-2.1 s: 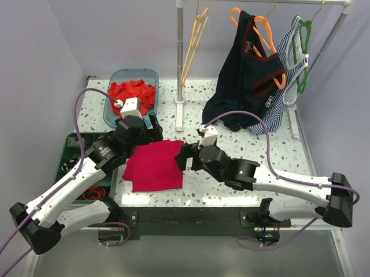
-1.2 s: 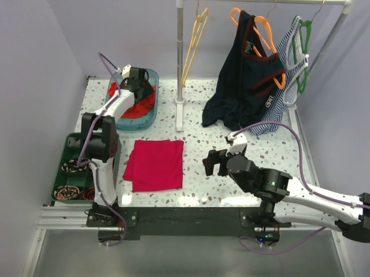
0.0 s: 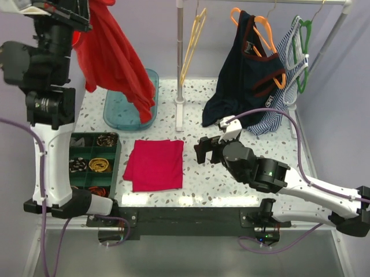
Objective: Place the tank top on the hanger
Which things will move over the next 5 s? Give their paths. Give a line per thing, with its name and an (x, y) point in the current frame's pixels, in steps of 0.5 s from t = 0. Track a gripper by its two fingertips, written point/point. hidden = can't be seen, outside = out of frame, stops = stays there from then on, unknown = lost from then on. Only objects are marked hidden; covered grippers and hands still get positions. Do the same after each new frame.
red tank top: (113, 61) (144, 126) (176, 162) (184, 172) (184, 172) (184, 172) (183, 168) (184, 145) (196, 99) (205, 106) (205, 152)
yellow hanger: (194, 43) (195, 43) (194, 43) (194, 43) (197, 42) (201, 40) (197, 40) (197, 40) (198, 39) hidden (195, 44)
robot's left gripper: outside (129, 34)/(129, 34) (205, 139)/(207, 140) (159, 133)/(175, 133) (173, 136)/(184, 138) (187, 139)/(196, 143) (184, 139)/(184, 139) (165, 105)/(165, 105) (139, 6)/(140, 6) (159, 75)/(159, 75) (155, 163)/(162, 163)
robot's right gripper: (195, 145)/(217, 139) (206, 140)/(229, 136) (219, 155)/(241, 154) (213, 160)/(234, 159) (219, 165)/(235, 167) (219, 176)/(234, 180) (228, 177)/(228, 177) (237, 133)/(238, 133) (268, 35)/(269, 35) (252, 86)/(252, 87) (221, 175)/(227, 175)

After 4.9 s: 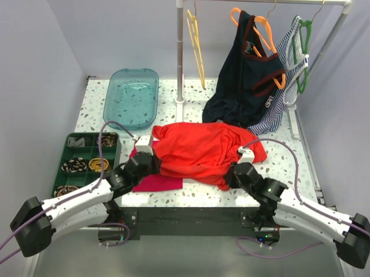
yellow hanger: (195, 45) (195, 43) (194, 43) (194, 43) (194, 43) (195, 43) (197, 42) (196, 40) (196, 36) (191, 44) (183, 79)
robot's left gripper: (160, 159)/(161, 159) (150, 148)/(165, 147) (144, 80)/(167, 81) (168, 37)/(190, 47) (176, 47)/(191, 55) (178, 50)/(187, 53) (183, 54)/(185, 54) (184, 56)/(187, 57) (186, 51)/(187, 52) (181, 53)/(181, 53) (165, 94)/(165, 94)
robot's right gripper: (224, 176)/(226, 176) (219, 167)/(229, 167) (217, 163)/(227, 163) (218, 162)/(228, 162) (218, 162)/(228, 162) (217, 161)/(228, 162) (217, 161)/(228, 162) (217, 162)/(228, 162) (218, 162)/(228, 162) (219, 162)/(230, 162) (218, 166)/(228, 166)

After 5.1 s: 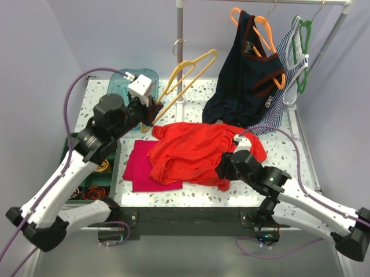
yellow hanger: (181, 86) (174, 114) (176, 119) (177, 124) (178, 131) (179, 137) (181, 141) (184, 149) (188, 157) (190, 159) (193, 158)
robot's left gripper: (162, 103)/(162, 104) (156, 130)/(156, 131) (157, 132)/(157, 132) (159, 137)/(159, 137) (158, 146)/(158, 146) (158, 149)/(158, 149) (160, 153)/(160, 153) (159, 159)/(159, 160) (166, 166)/(166, 167) (170, 165)/(170, 165) (171, 166)/(171, 166)
robot's right gripper: (216, 169)/(226, 169) (214, 181)/(215, 180) (213, 194)/(225, 192) (228, 180)/(237, 182) (223, 180)/(228, 181) (226, 182)/(231, 183) (227, 178)/(228, 178) (240, 157)/(240, 157) (240, 154)/(240, 154) (240, 154)/(241, 155) (239, 151)/(239, 151)

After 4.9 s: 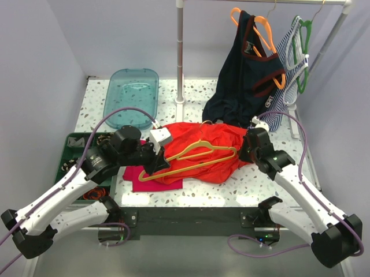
yellow hanger: (191, 158) (197, 158) (202, 150) (214, 149) (220, 148) (221, 150) stops
robot's left gripper: (170, 165)/(170, 165) (174, 166)/(174, 166) (178, 158)/(179, 158) (192, 157)/(192, 157) (200, 159)/(200, 159) (202, 160)/(202, 160) (202, 159)/(202, 159) (199, 149)/(206, 157) (170, 148)/(178, 151) (164, 161)/(173, 164) (170, 163)/(170, 163)
robot's right gripper: (239, 152)/(239, 153) (239, 147)/(239, 147) (239, 143)/(239, 143) (237, 140)/(237, 140) (233, 140)/(243, 140) (219, 133)/(232, 131) (226, 131)/(226, 131) (227, 132)/(228, 132) stops

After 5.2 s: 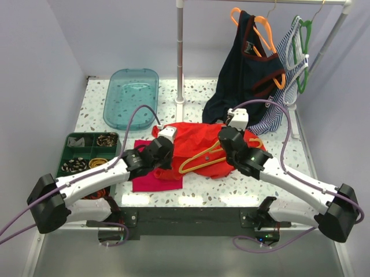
red tank top: (205, 149) (206, 148) (206, 145) (205, 142) (204, 141) (202, 142) (203, 143) (203, 145) (203, 149) stops
yellow hanger: (220, 152) (216, 146) (210, 132) (204, 121) (201, 119) (202, 121) (204, 124) (199, 133) (188, 152) (184, 160) (184, 160)
robot's left gripper: (171, 160)/(171, 160) (178, 153)/(178, 153) (182, 136)/(182, 136) (183, 114)/(183, 114) (163, 98)/(180, 103) (169, 106)/(183, 123) (177, 120)/(185, 134) (181, 128)/(185, 135) (180, 130)/(180, 130) (165, 132)/(166, 133) (150, 124)/(156, 124)
robot's right gripper: (228, 131)/(228, 131) (225, 124)/(225, 124) (221, 112)/(221, 112) (208, 99)/(208, 99) (208, 93)/(208, 93) (206, 99)/(206, 99) (208, 100)/(208, 100) (208, 101)/(209, 100) (204, 108)/(229, 106) (196, 128)/(213, 125) (178, 137)/(183, 136)

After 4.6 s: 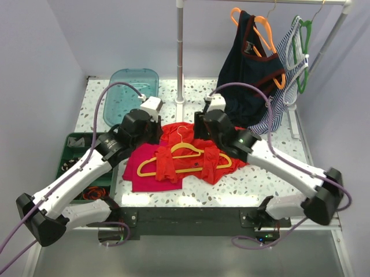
red tank top: (203, 151) (203, 151) (203, 151) (203, 151) (204, 151) (205, 150) (206, 149) (208, 148) (210, 148) (211, 147) (209, 131)
yellow hanger: (184, 160) (184, 160) (184, 160) (185, 160) (186, 157) (189, 151) (193, 145) (197, 143) (200, 139) (200, 135) (194, 107)
robot's left gripper: (159, 131)/(162, 132) (151, 124)/(156, 125) (152, 125)/(157, 126) (153, 125)/(158, 126) (153, 125)/(160, 126) (156, 136)/(170, 141) (163, 132)/(175, 142) (173, 139)/(181, 148) (181, 147)/(181, 147) (180, 144)/(180, 145) (175, 130)/(175, 130)
robot's right gripper: (194, 128)/(206, 126) (177, 136)/(181, 135) (179, 138)/(183, 138) (181, 141)/(182, 141) (183, 134)/(183, 134) (189, 127)/(190, 127) (197, 120)/(198, 120) (200, 116)/(201, 116) (203, 116)/(204, 115) (193, 114)/(215, 111) (222, 115)/(245, 113)

